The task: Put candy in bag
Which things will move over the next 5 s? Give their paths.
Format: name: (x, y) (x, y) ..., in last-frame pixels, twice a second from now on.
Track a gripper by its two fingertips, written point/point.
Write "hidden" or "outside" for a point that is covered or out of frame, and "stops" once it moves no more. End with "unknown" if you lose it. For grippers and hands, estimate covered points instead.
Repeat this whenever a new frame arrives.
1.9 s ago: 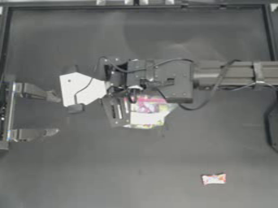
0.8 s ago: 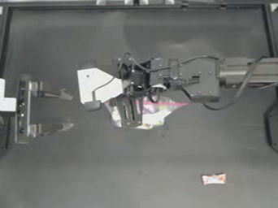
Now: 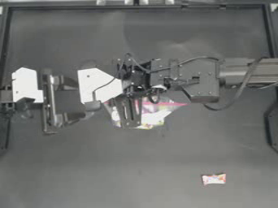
left gripper: (92, 89)/(94, 113) (100, 89)/(104, 112) (102, 90)/(105, 110) (103, 90)/(106, 109) (104, 91)/(107, 108) (104, 91)/(107, 108) (104, 91)/(107, 107) (107, 92)/(109, 108) (109, 94)/(112, 107) (107, 98)/(109, 105) (105, 101)/(106, 103)

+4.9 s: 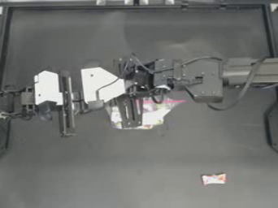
right gripper: (107, 100)/(107, 102) (109, 102)/(109, 104) (117, 106)/(118, 108) (128, 106)/(129, 108) (142, 104)/(142, 107) (156, 103)/(156, 105) (165, 103)/(165, 105) (173, 102)/(173, 105) (180, 102)/(180, 104) (184, 102)/(184, 104) (183, 100)/(183, 102)

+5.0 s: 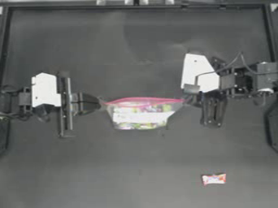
clear zip bag with pink seal: (142, 113) (141, 111) (142, 119) (141, 120) (140, 120) (141, 121) stops
left gripper: (103, 102)/(103, 104) (100, 102)/(100, 103) (102, 109)/(102, 111) (105, 113)/(105, 114) (107, 114)/(107, 116) (113, 117)/(113, 119) (116, 119)/(116, 121) stops
right gripper: (183, 100)/(183, 102) (182, 101)/(182, 103) (180, 110)/(180, 112) (175, 113)/(175, 115) (171, 114)/(171, 117) (172, 117)/(172, 120) (172, 120)/(172, 122) (172, 121)/(172, 123) (172, 121)/(172, 123) (171, 112)/(171, 132) (177, 102)/(178, 129)

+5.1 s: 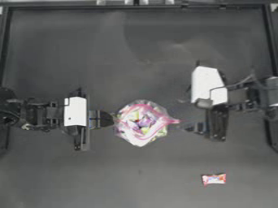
right gripper: (179, 101)/(179, 128) (206, 103)/(208, 130) (229, 110)/(231, 136) (235, 131)/(236, 151) (235, 150)/(233, 171) (222, 163)/(219, 183) (211, 167)/(209, 186) (206, 170)/(204, 186) (207, 172)/(206, 184) (207, 175)/(207, 183) (201, 168)/(201, 174)

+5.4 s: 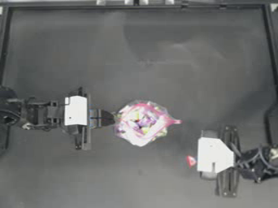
red and white wrapped candy: (197, 161) (177, 138) (155, 123) (145, 119) (142, 122) (141, 123) (140, 124) stops
left gripper: (117, 118)/(117, 120) (118, 118)/(118, 119) (118, 118)/(118, 119) (118, 118)/(118, 119) (119, 117)/(119, 119) (119, 117)/(119, 119) (119, 117)/(119, 118) (119, 116)/(119, 118) (115, 115)/(115, 116) (110, 113)/(110, 115) (110, 108)/(110, 120)
right gripper: (193, 159)/(193, 164) (174, 136)/(174, 140) (152, 121)/(153, 125) (143, 117)/(144, 121) (141, 109)/(142, 126) (141, 103)/(142, 125) (142, 98)/(142, 122) (142, 92)/(142, 118) (148, 90)/(146, 117) (153, 88)/(150, 115) (156, 87)/(153, 115)

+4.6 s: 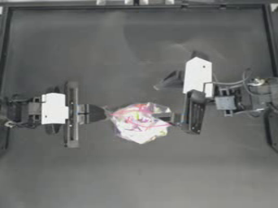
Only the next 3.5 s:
left gripper: (109, 112)/(109, 114) (110, 107)/(110, 122) (111, 101)/(111, 129) (104, 97)/(105, 125) (95, 93)/(95, 122) (84, 91)/(85, 121) (77, 90)/(78, 120) (73, 89)/(74, 119)
right gripper: (154, 87)/(152, 115) (157, 87)/(154, 115) (159, 86)/(157, 115) (168, 88)/(167, 117) (177, 90)/(176, 119) (182, 90)/(181, 119) (187, 89)/(186, 119) (190, 88)/(189, 118)

